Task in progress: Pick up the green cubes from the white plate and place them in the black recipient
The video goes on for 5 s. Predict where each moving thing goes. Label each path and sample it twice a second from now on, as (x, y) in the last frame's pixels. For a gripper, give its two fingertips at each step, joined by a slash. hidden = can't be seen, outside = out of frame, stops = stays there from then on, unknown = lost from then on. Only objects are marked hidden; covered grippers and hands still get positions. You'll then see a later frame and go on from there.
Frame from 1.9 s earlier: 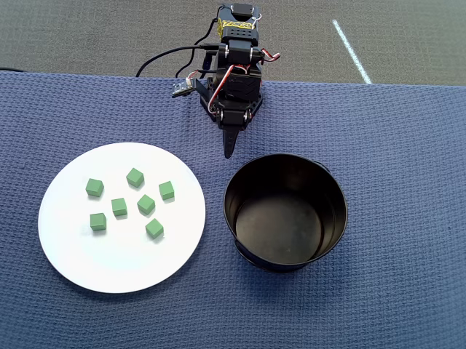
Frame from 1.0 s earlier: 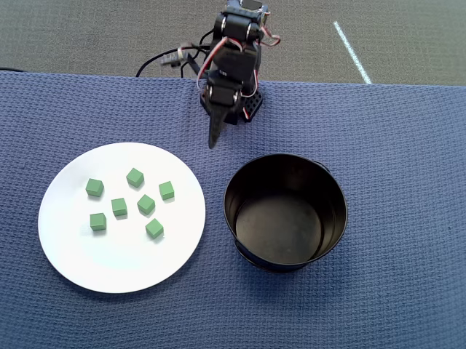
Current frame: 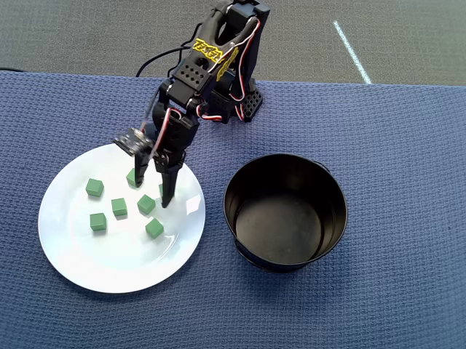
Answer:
green cube: (167, 190) (167, 190) (167, 190) (167, 190) (166, 189) (164, 187) (163, 185) (168, 174) (219, 157) (278, 204) (282, 237)
gripper: (138, 192)/(154, 205) (152, 186)/(167, 199) (151, 182)/(160, 197) (154, 182)/(159, 199) (161, 181)/(166, 196) (159, 186)/(162, 195) (163, 184)/(165, 190) (157, 177)/(157, 179) (236, 157)/(236, 158) (283, 198)/(285, 205) (243, 191)/(250, 208)

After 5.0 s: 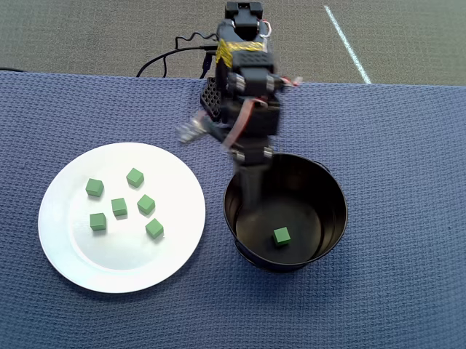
green cube: (282, 237) (282, 237) (282, 237) (282, 237) (282, 237) (282, 237) (282, 237) (282, 237) (282, 237) (301, 250) (301, 250)
green cube: (135, 177) (135, 177) (135, 177) (135, 177) (135, 177) (132, 176) (129, 173) (202, 185) (274, 209) (256, 215) (256, 215)
gripper: (243, 191)/(250, 208) (145, 175)/(161, 190) (132, 165)/(148, 178) (128, 173)/(144, 185) (127, 174)/(144, 187) (128, 175)/(130, 176) (119, 173)/(121, 175) (207, 176)/(208, 178) (274, 198)/(279, 205) (222, 190)/(233, 205) (141, 191)/(150, 205)

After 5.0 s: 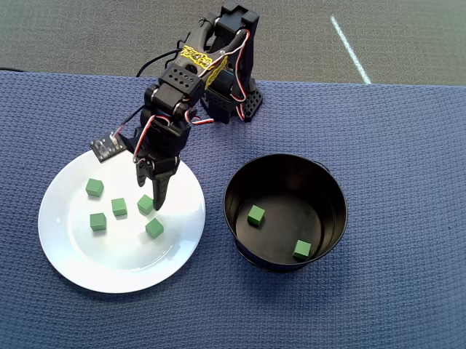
green cube: (146, 204) (146, 204) (146, 204) (146, 204) (144, 204) (142, 203) (182, 204) (233, 206) (283, 208) (273, 227) (273, 227)
gripper: (141, 191)/(150, 205) (141, 184)/(155, 194) (138, 190)/(152, 199) (141, 198)/(154, 206) (137, 203)/(147, 210) (134, 205)/(136, 207) (138, 200)/(140, 201) (182, 184)/(183, 185) (283, 204)/(284, 206) (266, 205)/(278, 222) (158, 215)/(160, 220)

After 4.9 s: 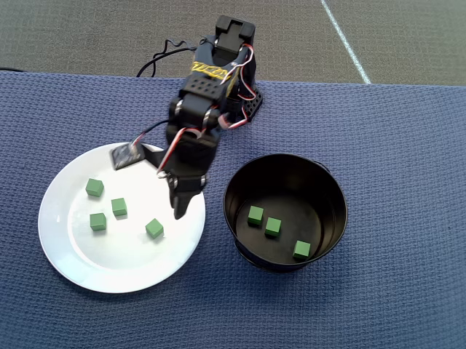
green cube: (154, 228) (154, 228) (154, 228) (154, 228) (152, 227) (155, 212) (217, 193) (291, 215) (314, 234) stops
gripper: (173, 211)/(174, 212) (144, 217)/(159, 233) (148, 217)/(164, 231) (148, 221)/(165, 235) (145, 226)/(151, 231) (146, 222)/(148, 224) (202, 181)/(203, 183) (283, 195)/(291, 203) (224, 201)/(240, 220) (130, 201)/(124, 224) (133, 204)/(132, 229)

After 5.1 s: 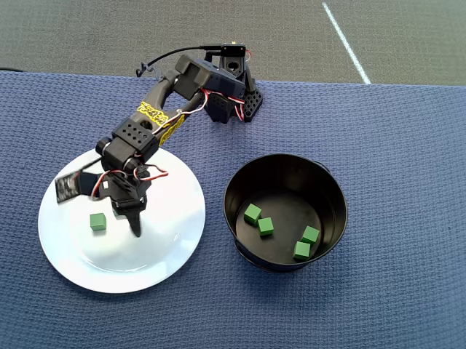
green cube: (119, 207) (119, 207) (119, 207) (119, 207) (119, 205) (162, 209) (216, 215) (270, 221) (281, 224) (281, 227) (281, 229)
gripper: (133, 204)/(136, 228) (121, 203)/(130, 223) (112, 198)/(116, 219) (113, 200)/(117, 220) (111, 201)/(112, 203) (114, 193)/(115, 196) (155, 185)/(155, 187) (267, 215)/(268, 217) (251, 207)/(261, 228) (118, 191)/(106, 210) (121, 173)/(112, 192)

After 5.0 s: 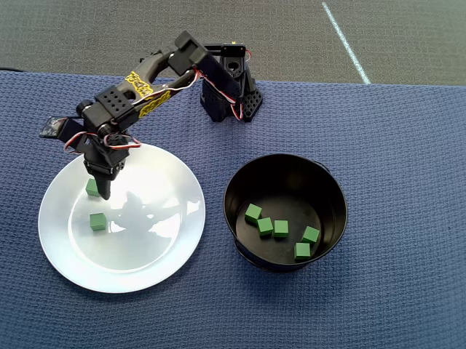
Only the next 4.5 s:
green cube: (95, 188) (95, 188) (95, 188) (95, 188) (95, 188) (95, 188) (95, 181) (112, 167) (252, 188) (284, 253)
gripper: (121, 173)/(112, 192) (100, 173)/(96, 191) (95, 178)/(89, 193) (89, 179)/(83, 191) (92, 180)/(87, 193) (98, 183)/(95, 195) (96, 184)/(96, 186) (115, 166)/(114, 168) (253, 190)/(253, 192) (270, 198)/(283, 221)

